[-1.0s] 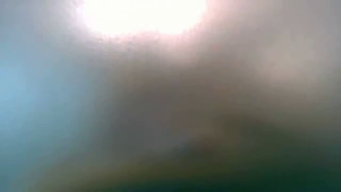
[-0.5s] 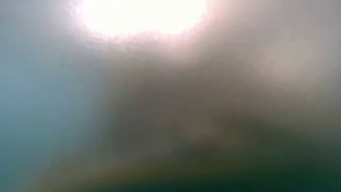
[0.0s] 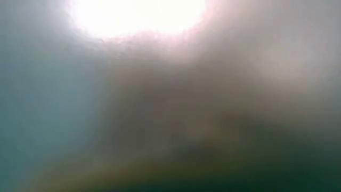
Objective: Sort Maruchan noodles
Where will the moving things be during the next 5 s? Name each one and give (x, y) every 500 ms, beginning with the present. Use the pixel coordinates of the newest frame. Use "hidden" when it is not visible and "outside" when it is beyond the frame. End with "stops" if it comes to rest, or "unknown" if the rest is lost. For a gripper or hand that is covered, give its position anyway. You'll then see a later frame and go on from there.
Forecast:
yellow Maruchan noodle packet: (202, 128) (202, 128) (202, 128) (202, 128) (202, 128) (201, 122) stops

